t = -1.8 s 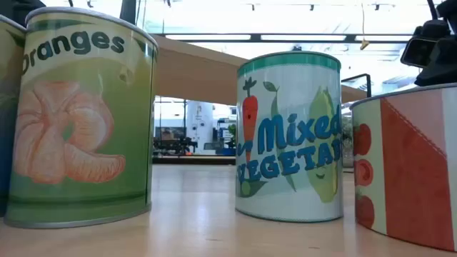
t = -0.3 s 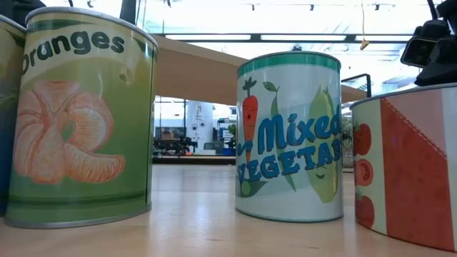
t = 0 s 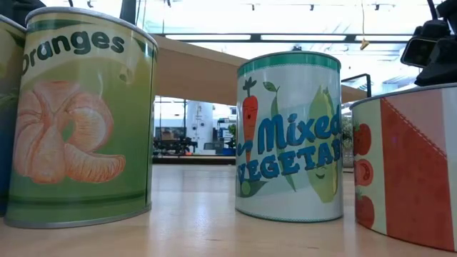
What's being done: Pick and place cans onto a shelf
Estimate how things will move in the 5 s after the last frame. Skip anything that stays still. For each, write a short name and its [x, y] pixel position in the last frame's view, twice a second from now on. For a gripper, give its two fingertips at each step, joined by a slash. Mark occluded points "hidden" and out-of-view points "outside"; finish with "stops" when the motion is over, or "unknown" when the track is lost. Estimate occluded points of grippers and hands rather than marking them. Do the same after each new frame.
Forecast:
robot's left gripper: [132, 76]/[132, 76] [132, 78]/[132, 77] [133, 44]/[133, 43] outside outside outside outside outside outside outside outside
robot's right gripper: [416, 82]/[414, 86] [416, 82]/[414, 86] [392, 70]/[391, 73] outside outside outside outside outside outside outside outside

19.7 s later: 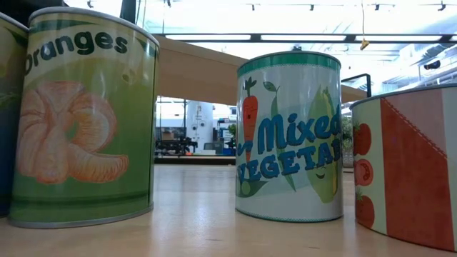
carrots can: hidden hidden hidden hidden [171, 1] [159, 16] [156, 26] [153, 30] [150, 27] stops
robot's left gripper: outside outside outside outside outside [159, 23]/outside [154, 51]/[146, 34] [144, 53]/[141, 38] [144, 52]/[141, 35] [142, 50]/[141, 30] [142, 52]/[143, 31]

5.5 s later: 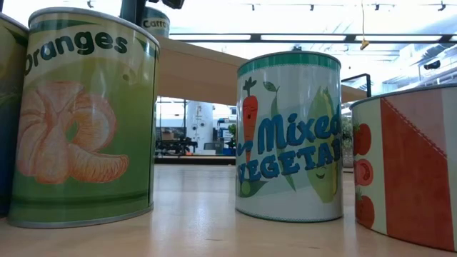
robot's left gripper: [139, 54]/[140, 33] [128, 51]/[125, 25] [132, 32]/outside [76, 19]/outside [34, 54]/[11, 15] [21, 113]/outside [39, 136]/[21, 128] [66, 134]/[58, 123] [76, 129]/[72, 120] [34, 15]/outside outside

